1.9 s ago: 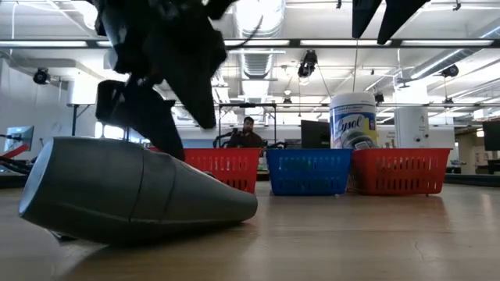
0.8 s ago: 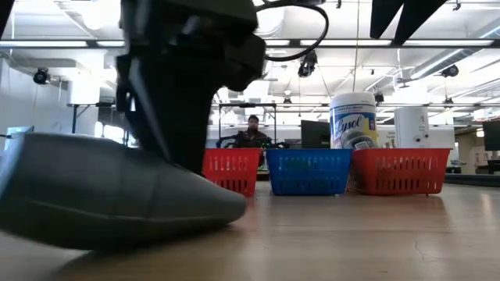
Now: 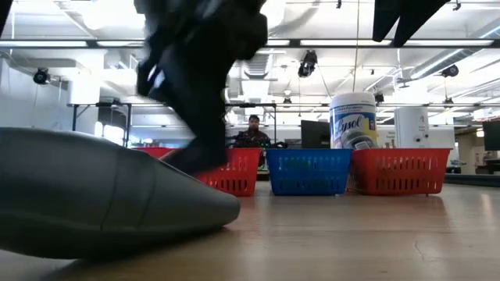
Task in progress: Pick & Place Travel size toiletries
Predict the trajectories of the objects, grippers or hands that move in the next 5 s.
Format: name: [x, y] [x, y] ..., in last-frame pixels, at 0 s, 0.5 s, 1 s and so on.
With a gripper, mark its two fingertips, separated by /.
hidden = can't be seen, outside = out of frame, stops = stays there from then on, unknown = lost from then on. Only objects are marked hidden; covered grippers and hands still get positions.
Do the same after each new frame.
dark blue toiletry tube: [191, 160] [279, 188] [279, 188] [279, 188] [279, 188] [278, 188] [285, 191] [290, 193] [290, 195] [289, 195] [280, 192]
robot's left gripper: [215, 155]/[224, 151] [236, 98]/[236, 98] [282, 117]/[294, 102] [302, 150]/[315, 151] [288, 163]/[299, 167] [282, 181]/[292, 187] [285, 193]/[294, 195] [302, 152]/[313, 149] [314, 175]/[326, 180] [312, 201]/[326, 209] [314, 204]/[322, 209]
robot's right gripper: [377, 42]/[397, 47] [380, 43]/[399, 47] [389, 39]/[409, 44] [393, 42]/[416, 47] [393, 45]/[417, 49] [396, 49]/[417, 52] [397, 49]/[416, 52] [395, 49]/[418, 52] [402, 36]/[428, 43] [411, 36]/[435, 43] [413, 36]/[434, 43]

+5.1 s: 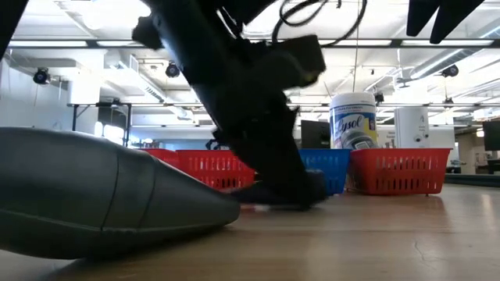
dark blue toiletry tube: [277, 191] [246, 113] [227, 109] [218, 156] [215, 177] stops
robot's left gripper: [305, 196]/[312, 200] [239, 72]/[251, 66] [222, 140]/[233, 134] [208, 151]/[226, 144] [241, 104]/[257, 93] [245, 96]/[261, 85] [245, 101]/[261, 89] [244, 107]/[260, 90] [182, 89]/[191, 53] [142, 109]/[161, 67] [175, 117]/[206, 77]
robot's right gripper: [412, 36]/[435, 43] [408, 24]/[435, 36] [408, 29]/[434, 39] [408, 31]/[436, 41] [407, 30]/[434, 41] [409, 34]/[433, 44] [411, 49]/[432, 56] [419, 47]/[438, 53] [423, 52]/[445, 63] [416, 64]/[438, 79] [412, 59]/[429, 74]

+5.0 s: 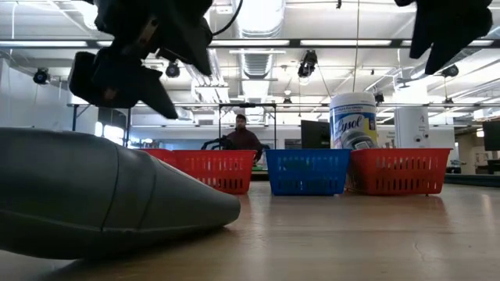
gray tapered bottle: [95, 193] [95, 193] [95, 193] [95, 193] [95, 193] [97, 193] [104, 193] [262, 78] hidden hidden hidden
robot's left gripper: [175, 117]/[206, 77] [205, 30]/outside [197, 128]/[228, 73] [180, 168]/[244, 133] [150, 198]/[226, 172] [87, 245]/[148, 239] [96, 248]/[144, 245] [260, 147]/[304, 120] outside outside outside
robot's right gripper: [412, 59]/[429, 74] [428, 58]/[429, 70] [431, 60]/[432, 71] [436, 62]/[433, 72] [442, 66]/[438, 72] [439, 66]/[434, 72] [438, 67]/[435, 72] [454, 49]/[452, 63] outside/[474, 34] outside outside

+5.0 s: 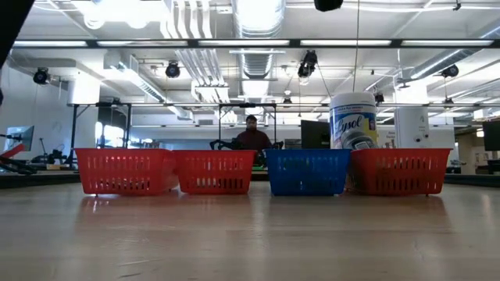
gray tapered bottle: hidden hidden hidden hidden hidden hidden [415, 37] [416, 85] [419, 114] [413, 123] [405, 132]
robot's left gripper: outside outside outside outside outside outside [351, 20]/outside [316, 29]/outside [302, 33]/outside [292, 54]/[320, 25] [292, 55]/[319, 29]
robot's right gripper: outside outside outside outside outside outside [392, 36]/[392, 45] [410, 100]/[383, 89] [437, 134]/[405, 125] [413, 139]/[383, 130] [419, 156]/[388, 148]

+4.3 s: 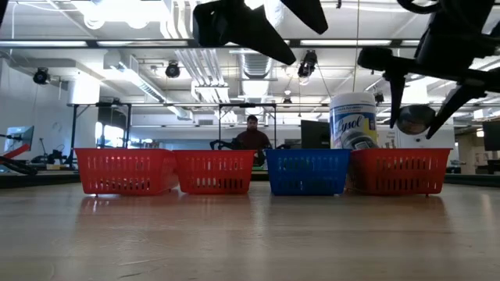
gray tapered bottle: [416, 119] [408, 128] [400, 137] [392, 146] stops
robot's left gripper: [291, 59]/[320, 30] [293, 52]/[320, 25] [295, 54]/[322, 28] [297, 56]/[325, 32] [299, 25]/outside [272, 31]/[284, 6] [217, 37]/[223, 17] [163, 74]/[169, 57] [136, 127]/[142, 112] [133, 123]/[138, 106] [133, 84]/[132, 63]
robot's right gripper: [428, 137]/[395, 128] [416, 152]/[384, 144] [416, 154]/[382, 145] [408, 141]/[368, 129] [433, 76]/[390, 70] outside/[415, 8] outside/[407, 17] [413, 38]/[398, 81] [415, 46]/[399, 86] [413, 32]/[396, 77] [386, 56]/[384, 88]

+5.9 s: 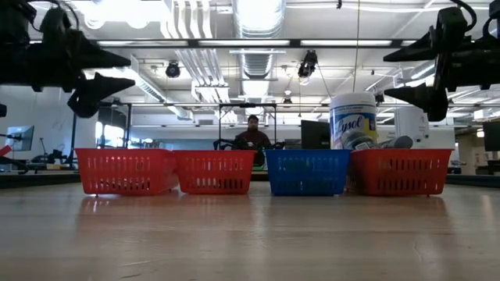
robot's left gripper: [132, 85]/[129, 67] [117, 67]/[96, 53] [122, 71]/[105, 61] stops
robot's right gripper: [382, 61]/[383, 93] [382, 61]/[383, 92] [382, 61]/[383, 92] [382, 61]/[383, 92] [384, 58]/[384, 90] [398, 43]/[382, 66] [402, 62]/[385, 78] [399, 65]/[386, 82] [399, 66]/[386, 81] [400, 64]/[385, 83] [402, 62]/[384, 84]

